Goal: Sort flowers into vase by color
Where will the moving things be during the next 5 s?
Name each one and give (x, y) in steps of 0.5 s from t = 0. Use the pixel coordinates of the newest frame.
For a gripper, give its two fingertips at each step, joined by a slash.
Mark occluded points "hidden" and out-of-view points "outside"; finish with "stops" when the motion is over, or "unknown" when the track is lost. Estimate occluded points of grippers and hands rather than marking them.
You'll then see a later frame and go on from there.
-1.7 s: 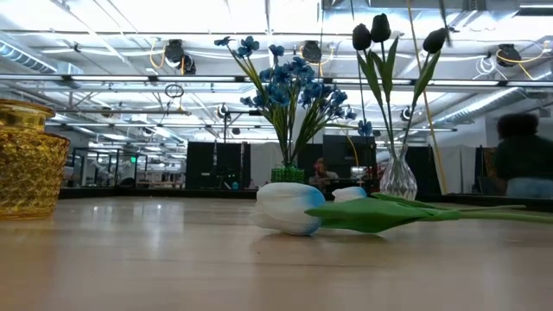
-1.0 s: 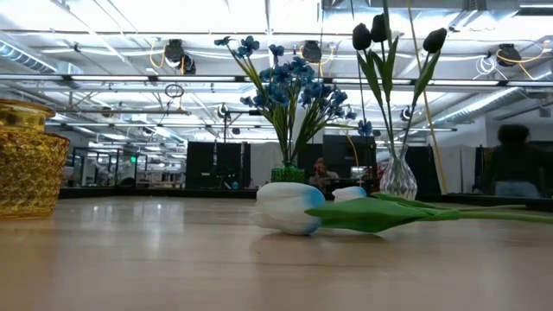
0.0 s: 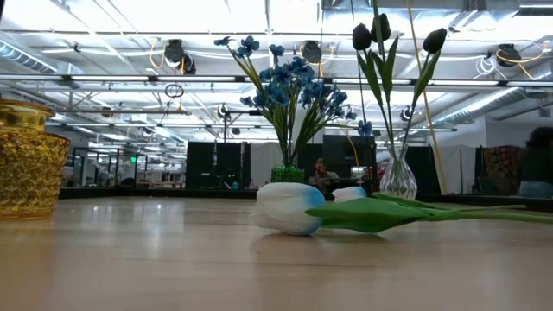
white and blue tulip: (378, 24) hidden (203, 22) (123, 14) (92, 26) (62, 30) (43, 45) (47, 54) (42, 56) (38, 58) (35, 59)
white and blue tulip: (367, 213) (367, 213) (367, 213) (367, 213) (367, 213) (369, 213) (363, 200) (346, 124) hidden hidden (386, 11)
robot's right gripper: outside outside outside (439, 26)/(416, 48) (484, 205)/(454, 203) (462, 231)/(448, 228) (451, 219)/(450, 219) (432, 161)/(431, 161) (414, 134)/(414, 134) outside outside

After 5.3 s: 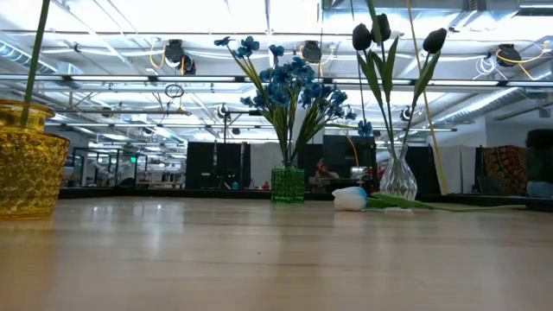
white and blue tulip: (374, 19) (368, 26) (364, 29) (351, 32) (335, 35) hidden hidden hidden hidden (35, 45) (45, 50)

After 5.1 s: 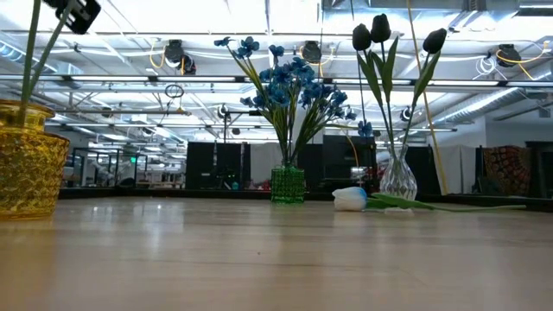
white and blue tulip: (48, 50) (73, 39) (96, 41) stops
robot's right gripper: outside outside (480, 46)/(455, 71) (481, 147)/(465, 147) (458, 176)/(450, 168) (444, 190)/(439, 187) (436, 184)/(431, 183) (442, 212)/(436, 208) (441, 212)/(435, 210) (430, 215)/(426, 214) (419, 201)/(416, 200)

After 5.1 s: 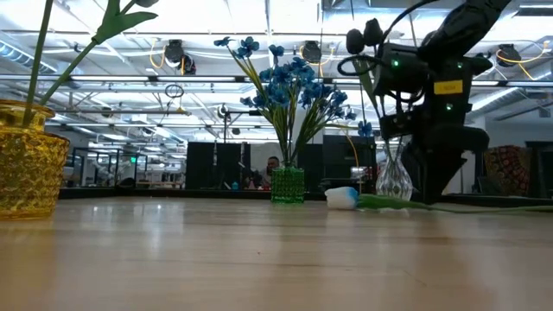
white and blue tulip: (404, 203) (408, 205) (409, 202) (401, 124) (381, 42) (349, 16) hidden hidden hidden hidden hidden
robot's right gripper: (425, 203)/(423, 202) (432, 212)/(429, 210) (433, 213)/(433, 212) (402, 120)/(402, 120) outside outside outside outside outside outside outside

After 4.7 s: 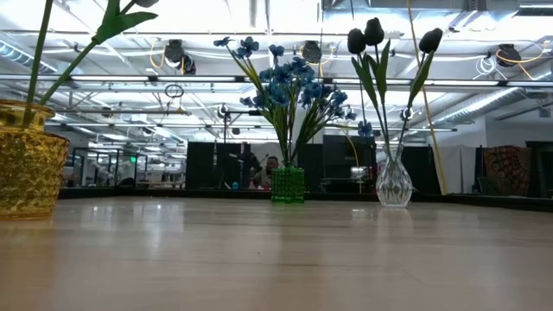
white and blue tulip: hidden hidden hidden (51, 26) (32, 26) (19, 34) (14, 54) (11, 55) (13, 56) (23, 55) (33, 54)
robot's left gripper: outside outside outside outside outside outside outside outside outside (43, 33)/(4, 5) (42, 71)/(8, 51)

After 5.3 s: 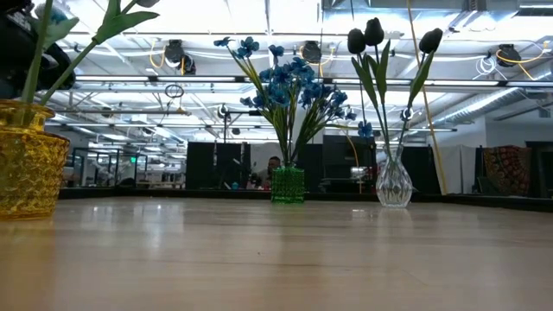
white and blue tulip: (37, 59) (55, 56) (38, 56) (40, 54) (45, 52) (51, 50) (26, 48) (23, 48) (9, 63) stops
white and blue tulip: (95, 41) (130, 54) (100, 50) (80, 50) (89, 52) (97, 53) (80, 47) (79, 42) (64, 43) stops
white and blue tulip: (39, 54) (66, 54) (69, 52) (75, 50) (79, 48) (82, 45) (83, 43) (87, 45) (85, 40) stops
amber glass vase: (31, 162) (57, 168) (55, 168) (53, 168) (52, 166) (52, 164) (41, 160) (40, 159) stops
robot's left gripper: (47, 63)/(30, 50) (70, 51)/(69, 50) (74, 48)/(73, 46) (79, 49)/(78, 47) (86, 42)/(86, 40) (92, 33)/(91, 31) (94, 35)/(93, 32) (98, 35)/(97, 32) (98, 31)/(93, 20) (90, 41)/(76, 22) (117, 68)/(117, 67)

